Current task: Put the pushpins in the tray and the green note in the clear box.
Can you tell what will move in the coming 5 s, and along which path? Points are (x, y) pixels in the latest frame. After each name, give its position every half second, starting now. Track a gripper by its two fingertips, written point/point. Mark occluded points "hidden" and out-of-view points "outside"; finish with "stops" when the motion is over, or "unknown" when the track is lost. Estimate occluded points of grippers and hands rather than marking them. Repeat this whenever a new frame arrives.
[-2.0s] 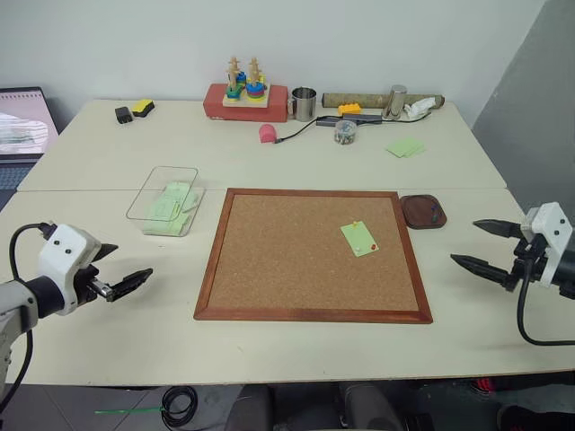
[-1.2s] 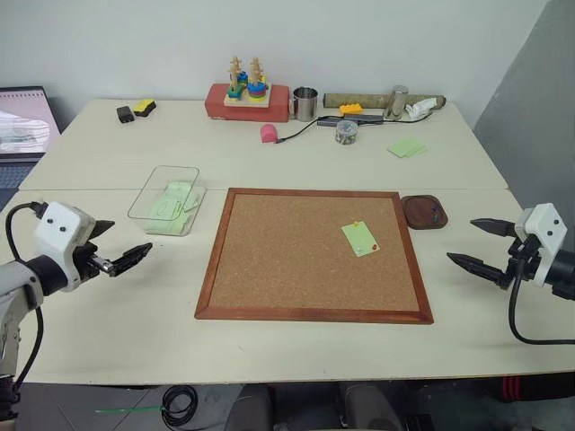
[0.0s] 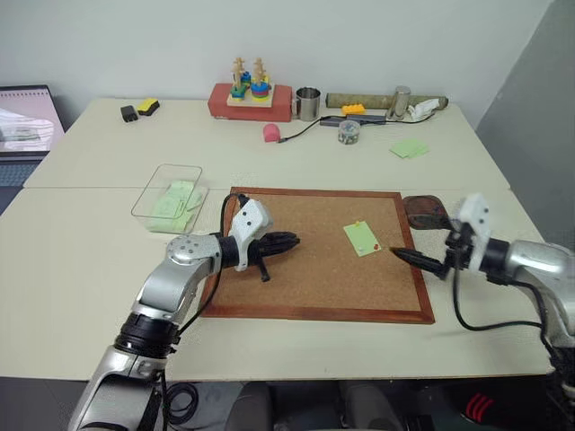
yellow pushpin: (358, 224) (358, 224) (358, 224) (358, 224) (359, 222) (369, 205) hidden (439, 222) stops
left gripper: (300, 241)/(297, 235) (305, 244)/(303, 240) stops
right gripper: (390, 249)/(412, 218) (365, 234)/(383, 209) (352, 228)/(367, 210) (355, 224)/(358, 221) (357, 223)/(359, 220) (367, 207)/(369, 204) (420, 212)/(421, 208) (428, 203)/(444, 191) (417, 207)/(437, 192) (396, 224)/(408, 215) (375, 242)/(379, 237)

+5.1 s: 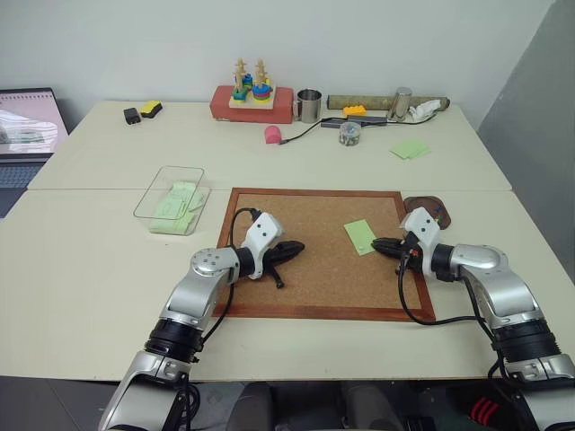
green note: (362, 238) (362, 238) (362, 238) (362, 238) (362, 238) (362, 238) (362, 238) (361, 233) (355, 205) (340, 186) (334, 197)
red pushpin: (375, 246) (377, 238) (383, 224) hidden (428, 219) (431, 224) (431, 224) (431, 224) hidden hidden hidden
white pushpin: (361, 249) (361, 249) (361, 249) (361, 249) (361, 249) (361, 249) (361, 249) (360, 243) (356, 216) (352, 196) (345, 196)
left gripper: (305, 247)/(303, 244) (305, 247)/(303, 244) (305, 247)/(303, 244) (305, 247)/(303, 244) (306, 247)/(304, 244) (306, 248)/(305, 245) (306, 248)/(304, 245) (306, 249)/(304, 246) (310, 243)/(307, 240) (321, 214)/(312, 212) (327, 216)/(319, 215)
right gripper: (371, 245)/(373, 242) (374, 237)/(376, 234) (390, 220)/(392, 217) (426, 203)/(433, 198) (410, 199)/(434, 186) (361, 259)/(374, 235) (357, 253)/(365, 240) (357, 245)/(359, 241) (353, 219)/(355, 214) (349, 198)/(352, 192) (342, 198)/(345, 193)

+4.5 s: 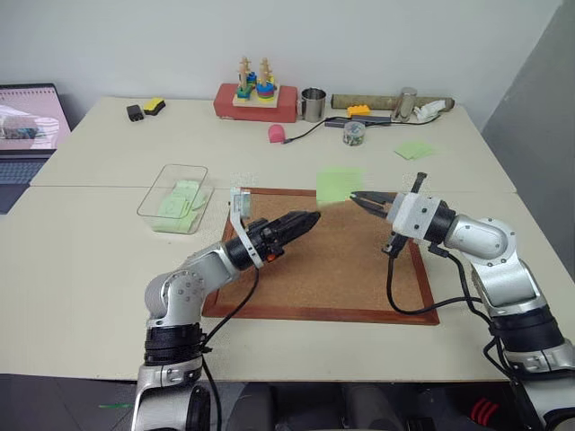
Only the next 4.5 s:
green note: (340, 186) (334, 197) (328, 209) (330, 215) (326, 213) (321, 209) (314, 207) (305, 208) (277, 203) (176, 175)
white pushpin: (352, 196) (345, 196) (338, 197) (333, 197) (330, 198) (363, 188) (387, 181) hidden hidden hidden
left gripper: (321, 214)/(312, 212) (327, 216)/(319, 215) (333, 217)/(326, 217) (334, 215)/(328, 215) (331, 215)/(326, 214) (325, 214)/(322, 213) (318, 214)/(315, 213) (308, 215)/(306, 214) (281, 210)/(279, 209) (184, 185)/(182, 182)
right gripper: (349, 198)/(352, 192) (342, 198)/(345, 193) (335, 199)/(337, 194) (330, 199)/(333, 194) (327, 199)/(330, 195) (359, 190)/(362, 185) (391, 188)/(395, 182) (410, 199)/(415, 194) (412, 207)/(418, 197) (341, 201)/(352, 166)

